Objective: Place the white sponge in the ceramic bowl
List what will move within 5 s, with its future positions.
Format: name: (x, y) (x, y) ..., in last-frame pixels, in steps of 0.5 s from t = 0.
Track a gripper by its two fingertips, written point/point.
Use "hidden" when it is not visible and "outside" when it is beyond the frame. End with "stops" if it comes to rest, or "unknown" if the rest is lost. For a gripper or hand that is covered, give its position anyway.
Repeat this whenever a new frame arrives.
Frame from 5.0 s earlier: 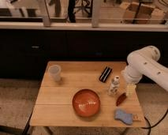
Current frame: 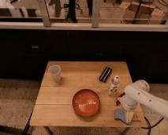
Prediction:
robot's right gripper: (128, 124)/(119, 105) (127, 124)/(119, 105) (128, 124)/(119, 105) (128, 124)/(119, 105) (127, 124)/(119, 105) (127, 124)/(119, 105) (129, 121)/(122, 104) (132, 121)/(125, 103) (135, 124)/(127, 105) (137, 133)/(130, 112) (131, 133)/(124, 112)

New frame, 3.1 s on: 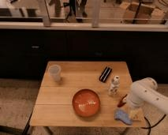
robot's right gripper: (130, 120)/(124, 105) (133, 121)/(125, 102) (136, 126)/(128, 106) (136, 133)/(129, 112) (131, 133)/(124, 111) (131, 133)/(123, 111) (131, 133)/(124, 111) (129, 132)/(122, 111) (126, 131)/(119, 110) (126, 130)/(119, 109) (128, 131)/(120, 113)

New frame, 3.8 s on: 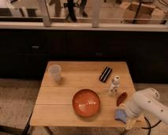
blue-gray sponge: (124, 117) (124, 117) (124, 117) (124, 117) (125, 118) (124, 117) (123, 116) (121, 113) (119, 110) (115, 108) (108, 107)
robot's right gripper: (127, 131)/(120, 110) (128, 130)/(120, 110) (128, 131)/(120, 111) (125, 128)/(121, 117) (124, 124)/(123, 121) (122, 121)/(122, 120) (122, 120)/(121, 118) (121, 117)/(120, 115) (117, 113)/(116, 112) (113, 110)/(112, 109) (105, 108)/(104, 107)

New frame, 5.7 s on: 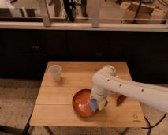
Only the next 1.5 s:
blue-gray sponge: (98, 105) (97, 104) (95, 104) (94, 103)
robot's right gripper: (96, 107)/(94, 106) (92, 107)/(91, 106) (91, 106)/(89, 105) (91, 106)/(89, 104)

